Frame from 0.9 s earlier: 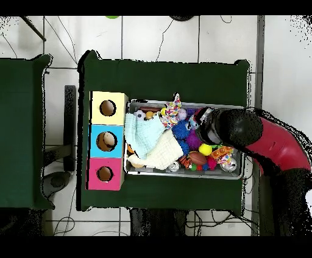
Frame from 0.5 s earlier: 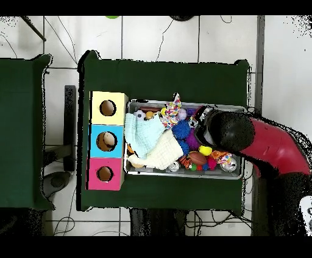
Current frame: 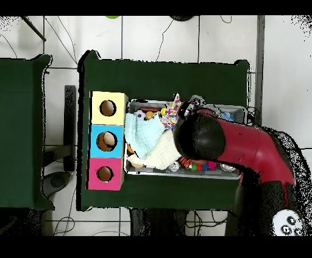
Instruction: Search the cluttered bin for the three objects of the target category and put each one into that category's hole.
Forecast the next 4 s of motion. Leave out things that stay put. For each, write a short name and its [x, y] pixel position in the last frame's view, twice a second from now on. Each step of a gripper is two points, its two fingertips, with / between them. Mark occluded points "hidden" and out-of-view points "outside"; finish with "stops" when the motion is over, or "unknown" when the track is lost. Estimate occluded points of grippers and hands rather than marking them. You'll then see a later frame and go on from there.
gripper: [198, 106]/[205, 110] [175, 107]/[182, 110] [159, 106]/[166, 109] [148, 105]/[156, 108] [138, 105]/[146, 107] [132, 107]/[139, 109] [131, 115]/[138, 117] [128, 123]/[135, 124] [126, 128]/[133, 129]

